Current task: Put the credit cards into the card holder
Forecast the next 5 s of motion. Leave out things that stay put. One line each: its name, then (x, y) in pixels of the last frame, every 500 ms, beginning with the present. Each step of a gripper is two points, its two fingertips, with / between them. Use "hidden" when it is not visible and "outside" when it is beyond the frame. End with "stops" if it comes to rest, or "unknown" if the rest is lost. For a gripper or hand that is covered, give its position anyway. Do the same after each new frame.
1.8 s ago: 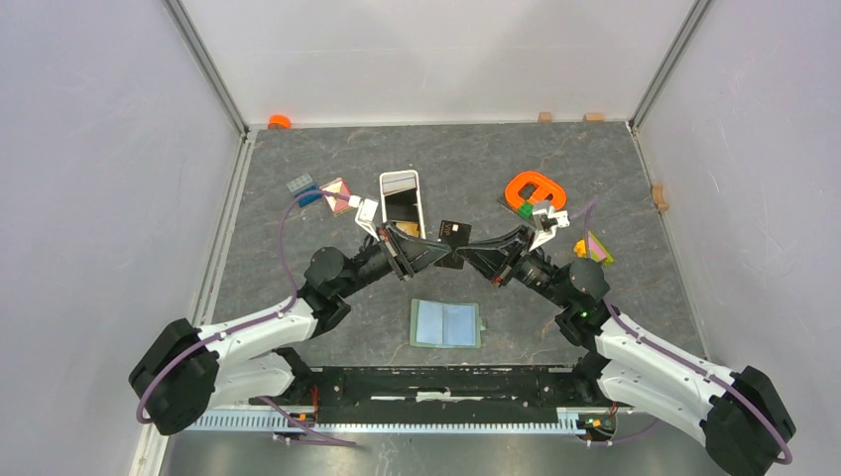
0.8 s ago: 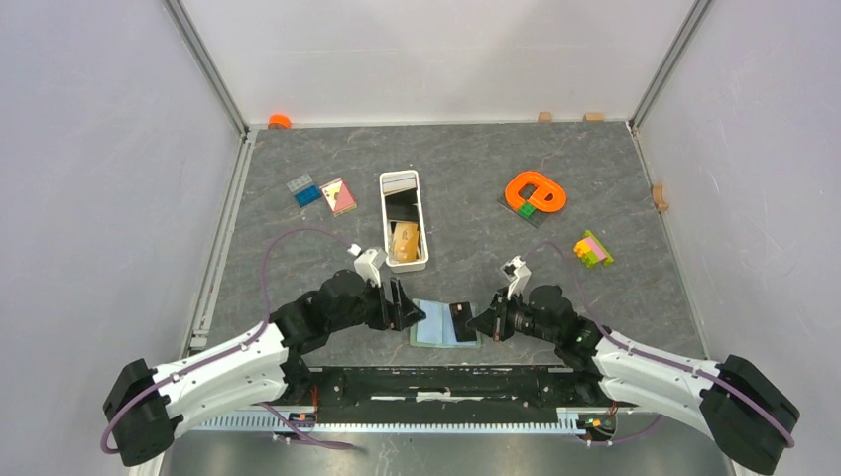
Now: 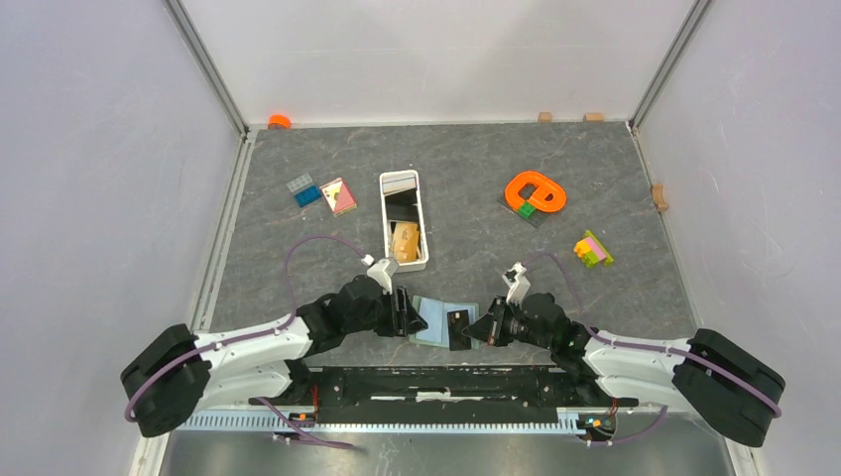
black credit card: (459, 330) (456, 328) (453, 326) (448, 326) (446, 322) stops
robot's right gripper: (464, 330)/(464, 330) (460, 325)/(460, 325) (457, 325)/(457, 325) (454, 326)/(454, 326) (451, 322)/(451, 322) (444, 325)/(444, 325) (443, 323)/(443, 323) (443, 322)/(443, 322) (439, 322)/(440, 322) (440, 311)/(449, 312) (443, 309)/(453, 309)

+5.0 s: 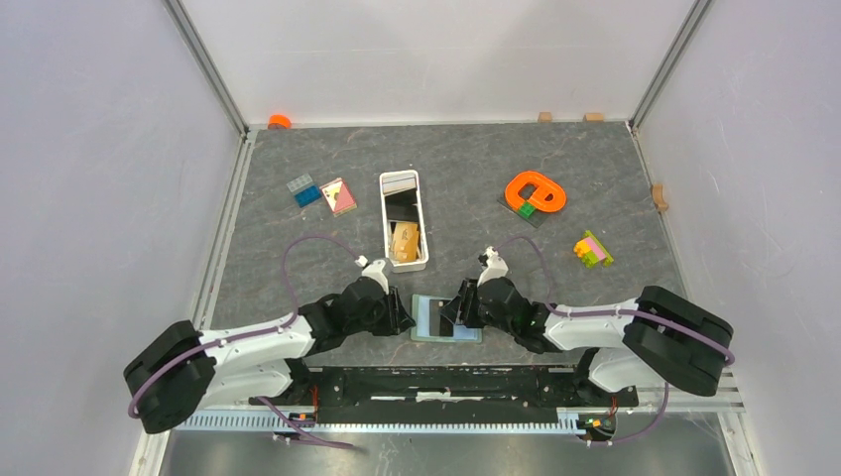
robot's left gripper: (405, 322)/(413, 322) (417, 326)/(417, 326) (420, 326)/(420, 326) (407, 305)/(428, 305) (360, 235)/(387, 233) (338, 238)/(366, 237) stops
robot's right gripper: (443, 309)/(453, 309) (441, 310)/(447, 310) (440, 314)/(444, 315) (441, 296)/(461, 296) (435, 253)/(467, 237) (403, 230)/(423, 201) (392, 230)/(400, 203) (392, 224)/(399, 200) (395, 222)/(401, 201) (395, 225)/(399, 213) (398, 226)/(403, 210)

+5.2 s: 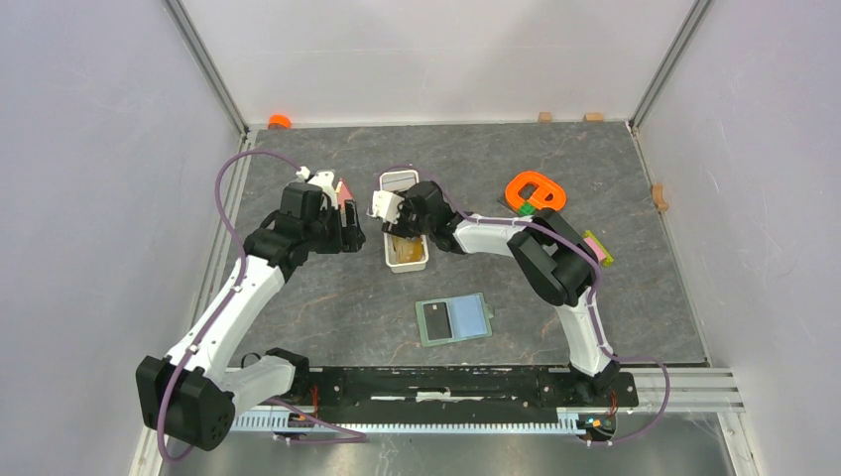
robot's right gripper: (399, 223)/(405, 205) (396, 222)/(401, 204) (398, 222)/(401, 212) (399, 221)/(400, 219) (402, 224)/(402, 224) (393, 223)/(398, 208) (390, 223)/(396, 207) (393, 217)/(394, 213) (394, 225)/(395, 220) (397, 227)/(398, 226) (403, 225)/(403, 225)

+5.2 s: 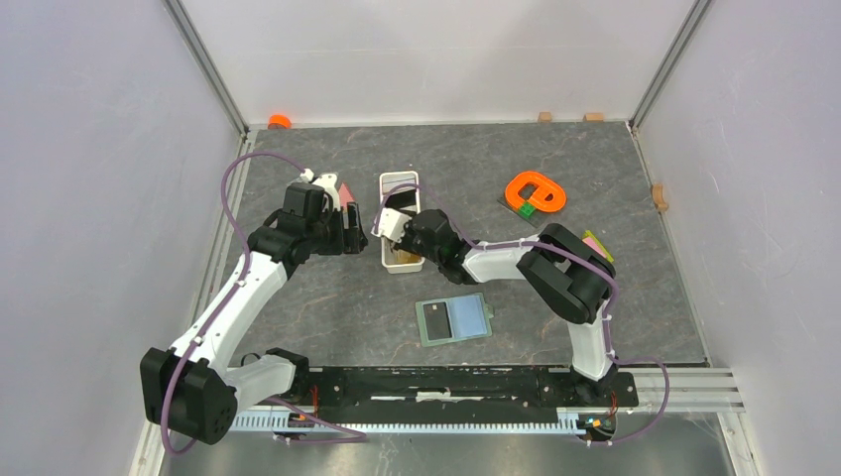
robot's right gripper: (402, 229)/(404, 224) (394, 237)/(401, 221) (398, 223)/(400, 218) (403, 219)/(403, 219) (409, 206)/(409, 206) (410, 215)/(410, 215) (403, 234)/(416, 214) (396, 243)/(406, 219) (390, 246)/(397, 222) (395, 237)/(397, 229) (403, 227)/(403, 227)

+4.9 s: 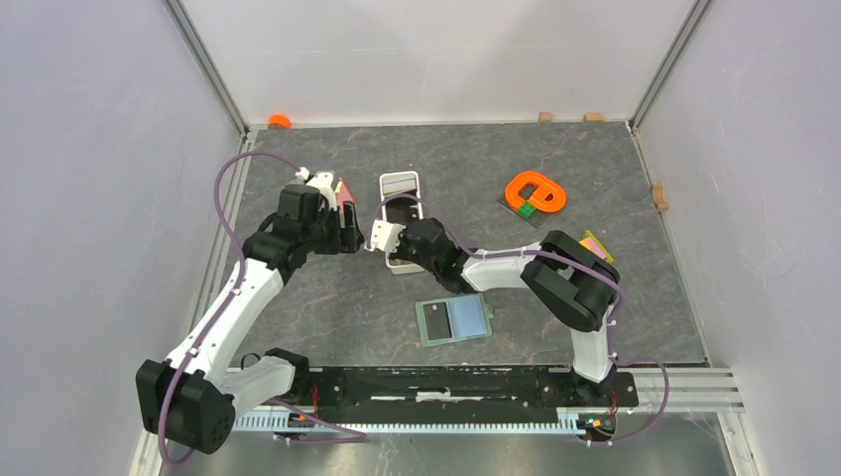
black credit card: hidden (405, 229) (437, 251) (443, 281) (441, 291) (441, 312) (442, 323) (445, 323) stops
robot's left gripper: (335, 238)/(362, 238) (337, 235)/(363, 236) (393, 247)/(409, 257) (437, 282)/(443, 292) (441, 292)/(441, 292) (438, 312)/(438, 312) (441, 325)/(441, 325) (446, 323)/(446, 323) stops
robot's right gripper: (402, 229)/(402, 229) (414, 212)/(414, 212) (442, 236)/(442, 236) (445, 280)/(445, 280) (444, 287)/(449, 274) (470, 301)/(497, 286) (492, 302)/(503, 297) (503, 299)/(503, 299) stops

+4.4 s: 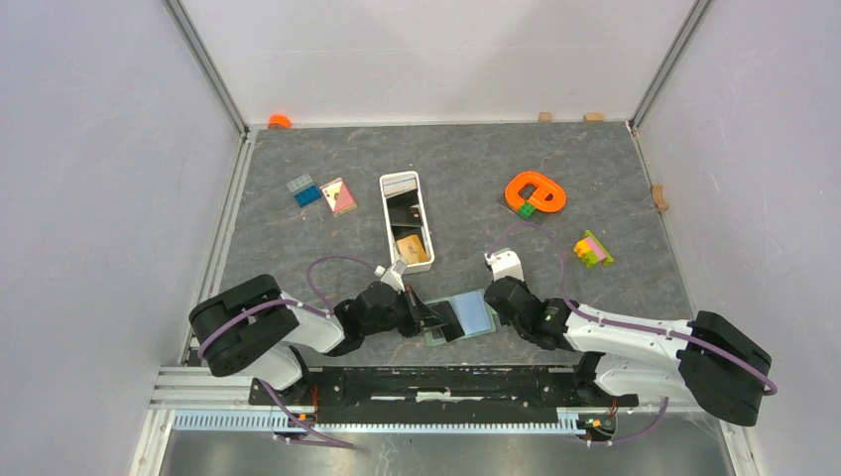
black credit card: (448, 321) (450, 320) (451, 320) (455, 319) (460, 318) (461, 318) (461, 318) (461, 318) (462, 318) (466, 316) (470, 316)
robot's left gripper: (446, 321)/(446, 321) (450, 317)/(450, 317) (451, 320)/(451, 320) (451, 321)/(451, 321) (460, 320)/(460, 320) (456, 320)/(460, 318) (441, 320)/(452, 317) (444, 319)/(457, 318) (443, 322)/(458, 321) (456, 320)/(470, 318) (460, 319)/(473, 317)

